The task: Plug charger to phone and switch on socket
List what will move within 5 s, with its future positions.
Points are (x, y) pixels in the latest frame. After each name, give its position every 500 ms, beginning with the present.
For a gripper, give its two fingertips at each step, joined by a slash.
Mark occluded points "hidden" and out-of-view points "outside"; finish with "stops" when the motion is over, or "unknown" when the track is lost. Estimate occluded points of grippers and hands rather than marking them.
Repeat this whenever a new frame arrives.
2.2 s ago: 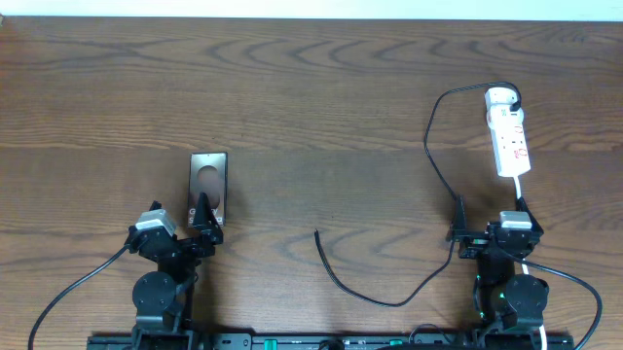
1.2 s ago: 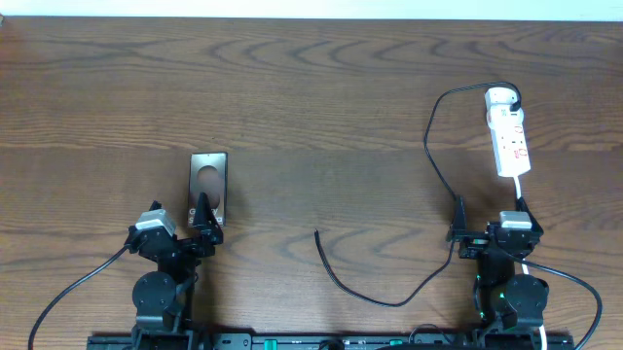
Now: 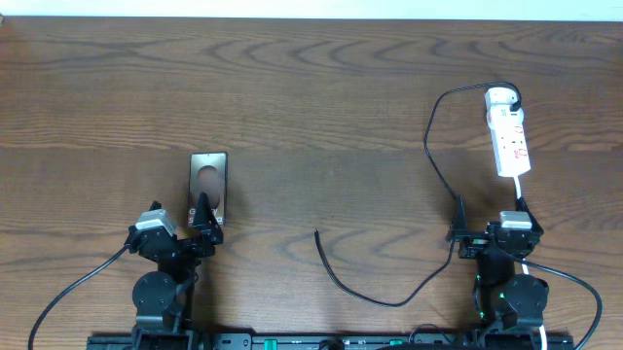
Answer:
robot's left gripper: (162, 204)/(204, 196) (162, 204)/(204, 196) (162, 204)/(204, 196) (163, 203)/(205, 196) (147, 182)/(195, 173) (156, 137)/(205, 131) (177, 148)/(220, 145) (174, 151)/(224, 148) (180, 163)/(227, 161) (185, 178)/(230, 176) (187, 184)/(231, 183)

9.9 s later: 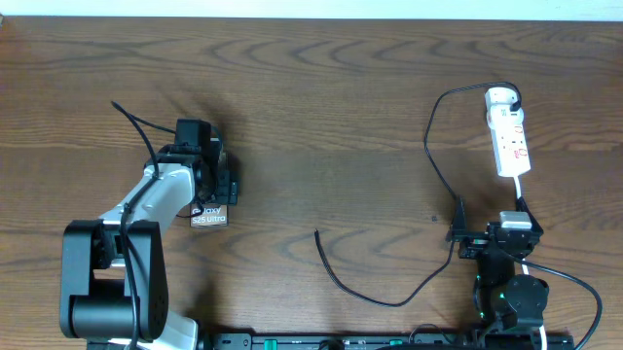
Galaxy smartphone: (209, 190) (210, 189) (210, 189) (210, 189) (218, 180) (234, 140) (235, 137) (237, 139) (236, 138) (233, 137) (229, 142)
robot's left gripper: (195, 192)/(230, 193) (196, 192)/(229, 193) (197, 192)/(227, 193) (197, 192)/(227, 193) (206, 180)/(236, 181) (222, 148)/(249, 137) (235, 153)/(235, 121) (242, 154)/(232, 117) (242, 154)/(232, 117) (235, 149)/(228, 113) (227, 152)/(224, 118)
robot's right gripper: (459, 198)/(515, 199) (459, 198)/(515, 199) (459, 198)/(515, 199) (459, 198)/(515, 199) (459, 198)/(515, 199) (459, 198)/(515, 199) (459, 198)/(515, 199) (459, 198)/(515, 199) (460, 198)/(515, 199) (456, 191)/(510, 191) (411, 123)/(450, 113)

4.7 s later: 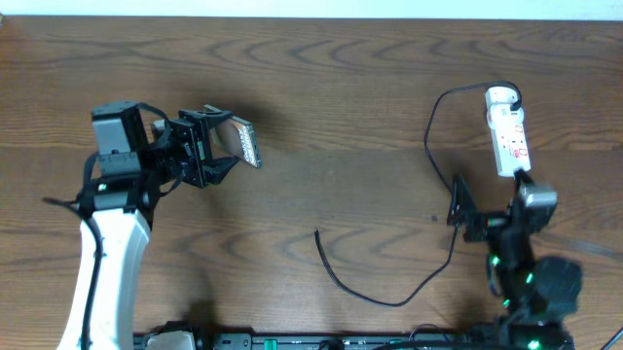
Galaxy smartphone: (232, 137) (227, 145) (223, 154) (224, 155) (240, 157) (243, 158) (246, 159) (247, 160) (255, 150) (294, 101) (317, 56)
robot's left gripper: (235, 152)/(230, 116) (220, 157)/(219, 123) (218, 166)/(221, 132) (218, 167)/(222, 133) (235, 171)/(238, 137) (240, 172)/(241, 138) (243, 173)/(244, 138) (244, 174)/(245, 139) (245, 177)/(248, 133) (243, 152)/(254, 111) (231, 102)/(242, 69)
robot's right gripper: (455, 168)/(511, 163) (382, 102)/(395, 88) (307, 127)/(313, 127) (245, 163)/(260, 157) (238, 161)/(255, 155) (242, 159)/(252, 155) (243, 159)/(252, 156) (250, 157)/(250, 157) (254, 154)/(254, 154) (309, 103)/(309, 103) (328, 56)/(328, 57)

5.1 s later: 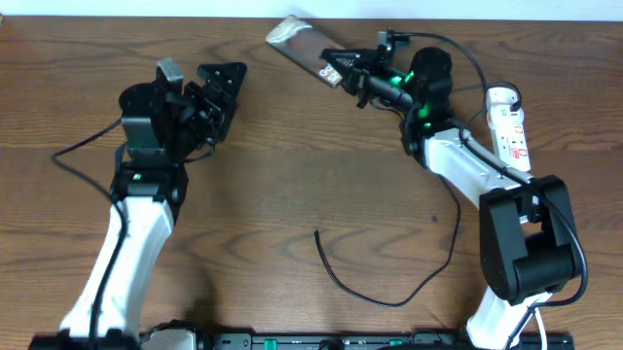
Galaxy smartphone: (310, 52) (285, 70) (269, 81) (266, 81) (263, 81) (242, 78) (221, 75) (184, 96) (172, 106) stops
robot's left gripper: (235, 96)/(244, 64) (243, 77)/(246, 48) (233, 65)/(233, 54) (229, 60)/(229, 59) (228, 59)/(228, 58) (224, 60)/(224, 59) (180, 52)/(179, 51) (141, 72)/(140, 70) (134, 78)/(133, 77) stops
robot's right gripper: (320, 56)/(320, 57) (285, 78)/(285, 78) (279, 82)/(279, 83) (274, 82)/(274, 83) (272, 81)/(272, 89) (270, 68)/(272, 100) (280, 67)/(285, 92) (282, 106)/(298, 124) (287, 178)/(327, 181) (298, 216)/(333, 213) (309, 239)/(333, 236)

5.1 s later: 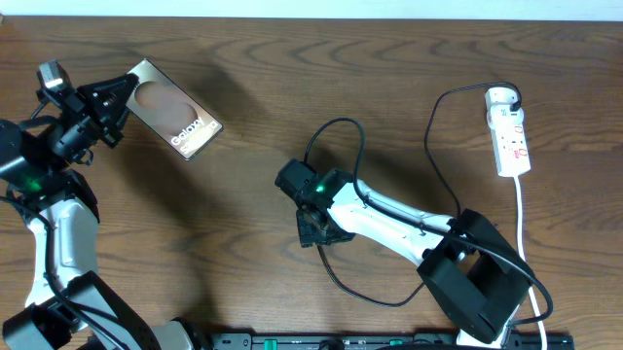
Galaxy smartphone: (172, 109) (172, 109) (172, 109) (172, 109) (173, 110) (179, 110) (189, 108) (197, 106) stops
black charger cable: (455, 202) (455, 202) (455, 202) (455, 201) (451, 197) (439, 192) (423, 189) (410, 185) (407, 181) stops
robot's left gripper: (136, 79)/(135, 78) (136, 79)/(135, 78) (136, 79)/(135, 78) (136, 79)/(135, 78) (136, 80)/(136, 79) (154, 76)/(153, 76) (168, 76)/(168, 76) (162, 68)/(161, 68) stops
robot's right gripper: (309, 238)/(332, 236) (312, 244)/(325, 242) (316, 243)/(318, 243) (319, 240)/(319, 240) (292, 206)/(292, 206) (281, 200)/(281, 200) (252, 195)/(252, 195) (245, 182)/(245, 182) (239, 170)/(239, 170) (237, 165)/(237, 165) (243, 159)/(243, 159)

